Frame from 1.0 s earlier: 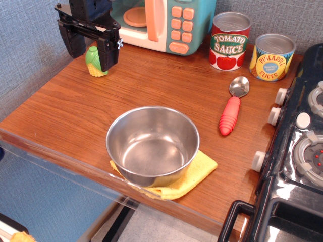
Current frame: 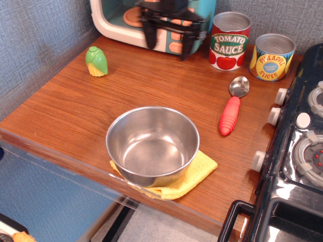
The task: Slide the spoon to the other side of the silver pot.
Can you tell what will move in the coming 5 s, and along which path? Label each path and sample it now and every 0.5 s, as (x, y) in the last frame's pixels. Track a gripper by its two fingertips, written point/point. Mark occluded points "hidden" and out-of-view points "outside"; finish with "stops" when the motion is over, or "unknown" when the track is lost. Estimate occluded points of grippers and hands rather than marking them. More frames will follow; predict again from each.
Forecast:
spoon with red handle: (234, 105) (234, 105) (234, 105) (234, 106) (236, 106) (236, 66) (189, 35) (94, 56) (44, 77) (63, 98) (76, 99)
black robot gripper: (151, 48)/(185, 58) (203, 76)/(239, 86) (212, 108)/(248, 122) (215, 114)/(246, 126) (222, 119)/(241, 126) (220, 77)/(240, 82) (170, 46)/(188, 52) (73, 67)/(90, 75) (22, 87)/(40, 96) (43, 106)/(60, 114) (57, 106)/(72, 114)

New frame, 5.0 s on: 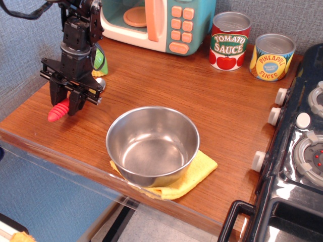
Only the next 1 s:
black robot gripper: (57, 106)/(72, 114) (58, 105)/(85, 119) (64, 83)/(93, 94)

